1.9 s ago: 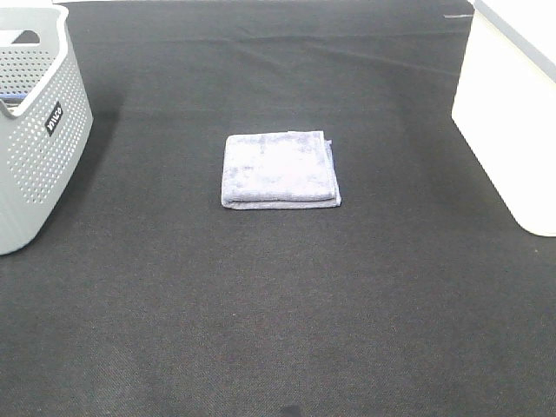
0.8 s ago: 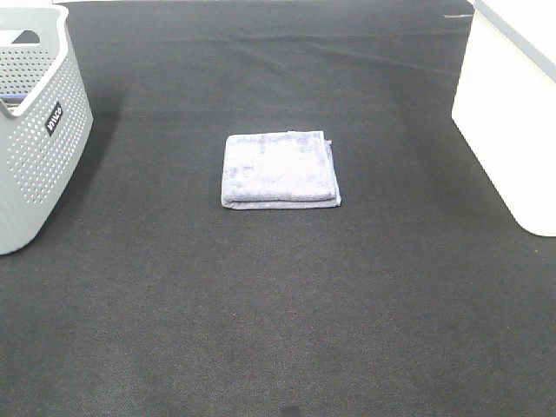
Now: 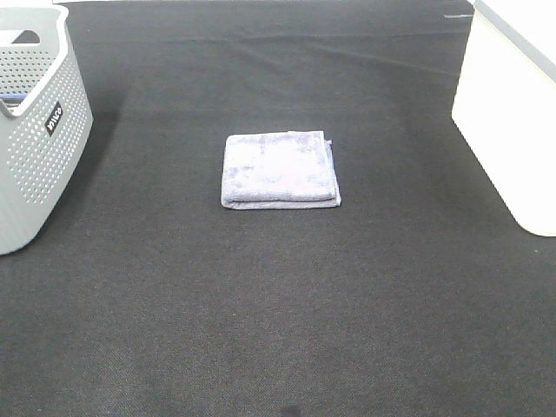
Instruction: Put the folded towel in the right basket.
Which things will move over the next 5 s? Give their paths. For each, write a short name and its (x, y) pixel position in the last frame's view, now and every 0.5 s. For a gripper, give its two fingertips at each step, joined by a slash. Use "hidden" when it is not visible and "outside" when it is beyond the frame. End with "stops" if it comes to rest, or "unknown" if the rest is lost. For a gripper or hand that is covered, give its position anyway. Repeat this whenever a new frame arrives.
black robot gripper: outside outside outside outside outside outside outside outside outside (334, 101)/(384, 103) (313, 144)/(356, 152)

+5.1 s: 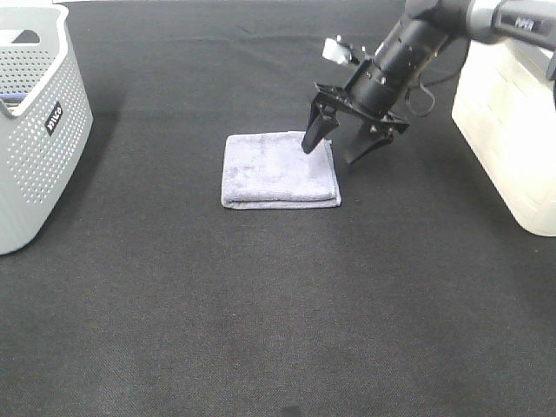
folded lavender towel: (280, 170) (280, 170) (280, 170) (282, 164) (339, 95) (399, 22) (512, 12) (551, 41) hidden hidden hidden
black robot gripper: (307, 152)/(349, 162) (311, 164)/(351, 175) (310, 172)/(334, 173) (314, 157)/(326, 155) outside outside outside outside outside outside outside

